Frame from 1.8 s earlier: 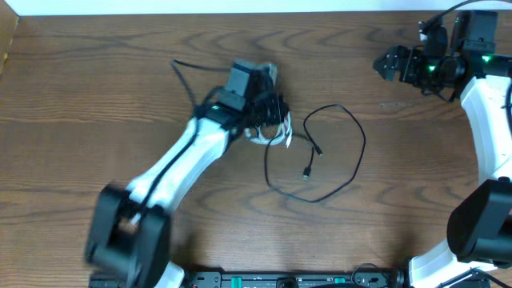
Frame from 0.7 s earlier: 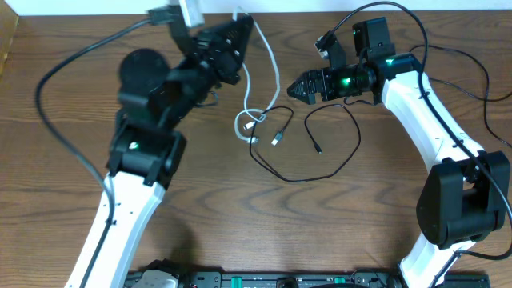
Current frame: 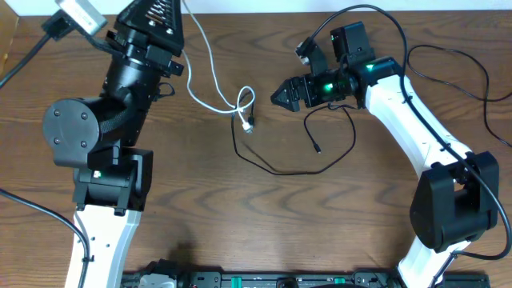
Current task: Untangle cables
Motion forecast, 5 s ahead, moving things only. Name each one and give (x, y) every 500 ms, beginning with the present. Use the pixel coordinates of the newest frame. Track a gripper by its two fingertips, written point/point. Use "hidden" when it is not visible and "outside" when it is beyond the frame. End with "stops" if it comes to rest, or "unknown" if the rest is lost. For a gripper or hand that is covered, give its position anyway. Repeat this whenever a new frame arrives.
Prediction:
white cable: (215, 78) (198, 80) (206, 72) (183, 97) (222, 82) (224, 85) (225, 88) (252, 81) (359, 62) (441, 40) (467, 42)
short black USB cable: (294, 140) (290, 138) (299, 138) (306, 134) stops
robot's left gripper: outside outside outside outside (215, 16)/(215, 16) (219, 16)/(220, 16) (217, 13)/(218, 13) (215, 14)/(219, 11) (217, 42)/(229, 33) (221, 63)/(236, 54) (222, 65)/(236, 56)
robot's right gripper: (273, 98)/(298, 91) (244, 102)/(268, 94) (244, 120)/(269, 119) (257, 101)/(281, 92) (250, 92)/(259, 59) (229, 120)/(223, 88) (202, 134)/(198, 114) (227, 92)/(227, 92) (337, 55)/(337, 55) (444, 32)/(444, 32) (499, 52)/(499, 52)

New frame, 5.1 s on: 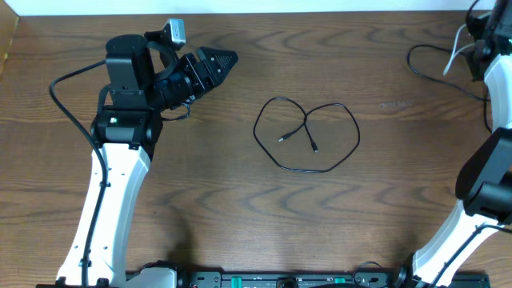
white cable: (470, 44) (482, 76) (478, 82) stops
short black USB cable: (306, 134) (306, 134) (306, 134) (306, 134) (306, 134) (306, 134) (306, 135) (306, 145) (314, 130) (332, 125) (341, 130)
robot's left gripper: (221, 65)/(235, 56) (220, 64)/(234, 55) (215, 71)/(233, 64) (202, 105)/(223, 97) (194, 105)/(216, 99) stops
robot's right gripper: (503, 59)/(503, 59) (492, 74)/outside (429, 52)/(461, 48) (332, 77)/(347, 80) (291, 110)/(303, 110) (299, 115)/(309, 115) (301, 126)/(309, 126) (306, 131)/(306, 131) (315, 79)/(315, 79) (381, 105)/(381, 105) (376, 145)/(389, 148)

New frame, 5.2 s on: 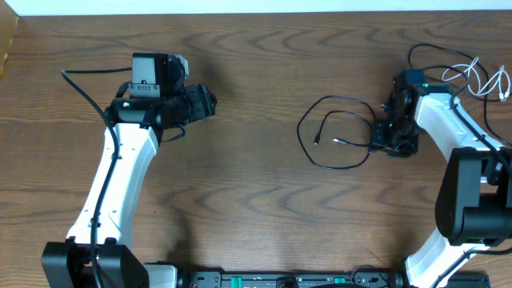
short black USB cable: (341, 132) (338, 129) (336, 127) (339, 130) (344, 131) (357, 129) (379, 132) (396, 141) stops
robot's right gripper: (369, 150)/(386, 154) (367, 136)/(382, 144) (358, 130)/(368, 135) (363, 127)/(369, 130) (382, 142)/(387, 144) (384, 143)/(384, 143) (471, 104)/(471, 104) outside (436, 144)/(448, 152) (401, 150)/(418, 151) (402, 155)/(410, 154)

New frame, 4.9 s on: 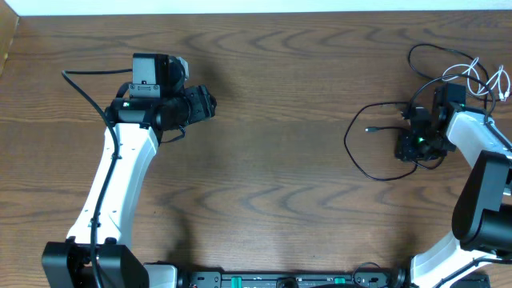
short black USB cable: (396, 141) (411, 132) (439, 116) (466, 103) (476, 113) (472, 129) (464, 135) stops
robot's right gripper: (397, 155)/(409, 154) (409, 156)/(409, 156) (478, 26)/(478, 26) outside outside outside (467, 81)/(482, 94) (435, 61)/(462, 71) (397, 109)/(439, 117) (408, 95)/(456, 94) (396, 134)/(449, 121)

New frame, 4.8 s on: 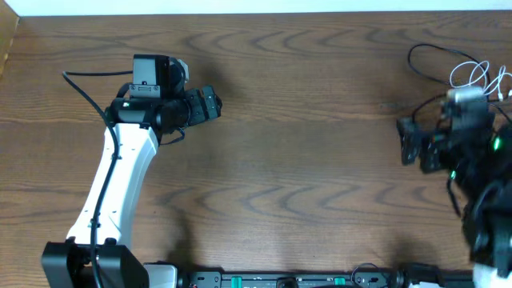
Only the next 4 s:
robot's left gripper: (186, 113)/(220, 102) (186, 113)/(220, 102) (186, 113)/(220, 102) (186, 113)/(220, 102) (186, 116)/(220, 105) (159, 106)/(203, 113) (154, 149)/(197, 159) (153, 158)/(196, 166) (153, 158)/(195, 166)
robot's right gripper: (399, 120)/(451, 109) (385, 154)/(436, 142) (373, 166)/(418, 154) stops

